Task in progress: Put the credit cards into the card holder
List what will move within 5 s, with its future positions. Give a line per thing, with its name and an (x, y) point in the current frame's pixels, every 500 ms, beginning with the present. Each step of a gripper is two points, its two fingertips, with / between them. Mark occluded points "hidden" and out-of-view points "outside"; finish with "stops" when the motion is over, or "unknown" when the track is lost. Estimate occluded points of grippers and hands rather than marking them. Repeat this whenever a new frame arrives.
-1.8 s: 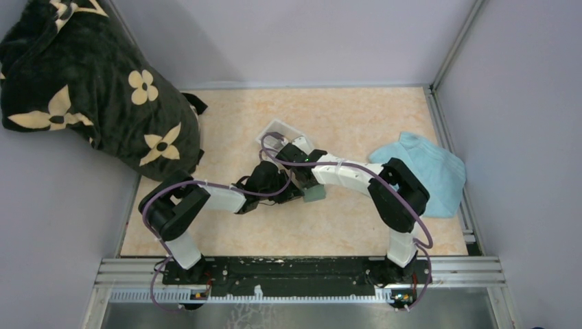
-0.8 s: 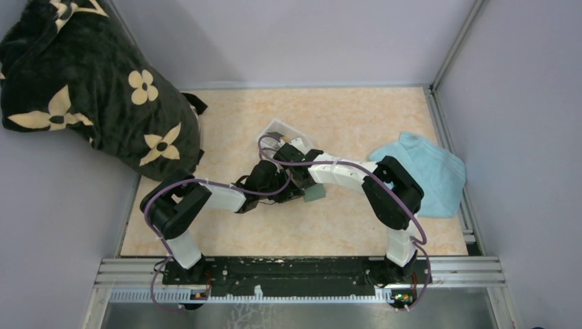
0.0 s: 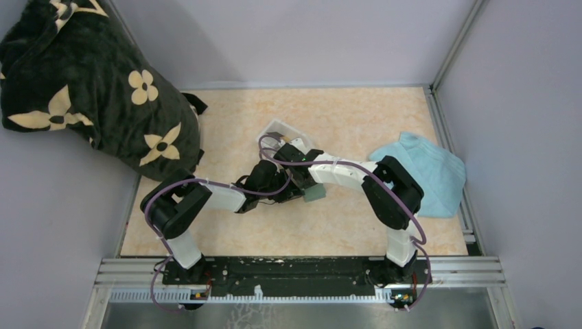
robot's left gripper: (300, 194)/(303, 192) (300, 194)/(303, 192) (300, 193)/(303, 192) (298, 189)/(301, 187) (294, 182)/(298, 180) (299, 174)/(303, 173) (304, 167)/(307, 166) (314, 172)/(314, 172) (313, 170)/(313, 170) (312, 172)/(312, 172) (319, 182)/(319, 182)

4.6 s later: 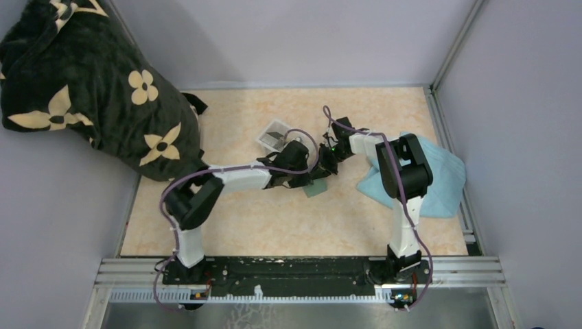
robot's left gripper: (313, 183)/(313, 183) (318, 184)/(318, 184) (312, 165)/(312, 165) (301, 167)/(301, 167) (298, 169)/(298, 169) (298, 174)/(298, 174) (298, 184)/(298, 184) stops
robot's right gripper: (309, 180)/(309, 180) (310, 178)/(310, 178) (305, 176)/(310, 178) (306, 173)/(311, 175) (306, 169)/(310, 170) (310, 160)/(314, 161) (315, 167)/(322, 166) stops

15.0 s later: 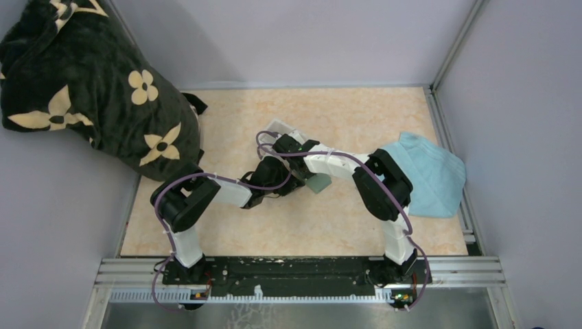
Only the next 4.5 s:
green card holder: (315, 177) (315, 177) (315, 177) (315, 177) (314, 178) (314, 178) hidden hidden (318, 191) (324, 198)
robot's right gripper: (315, 171)/(315, 171) (315, 172)/(315, 172) (315, 172)/(315, 172) (316, 173)/(316, 173) (314, 174)/(314, 174) (313, 174)/(313, 174) (310, 173)/(310, 173) (303, 174)/(304, 175) (310, 181)/(317, 182) (316, 187)/(323, 187)

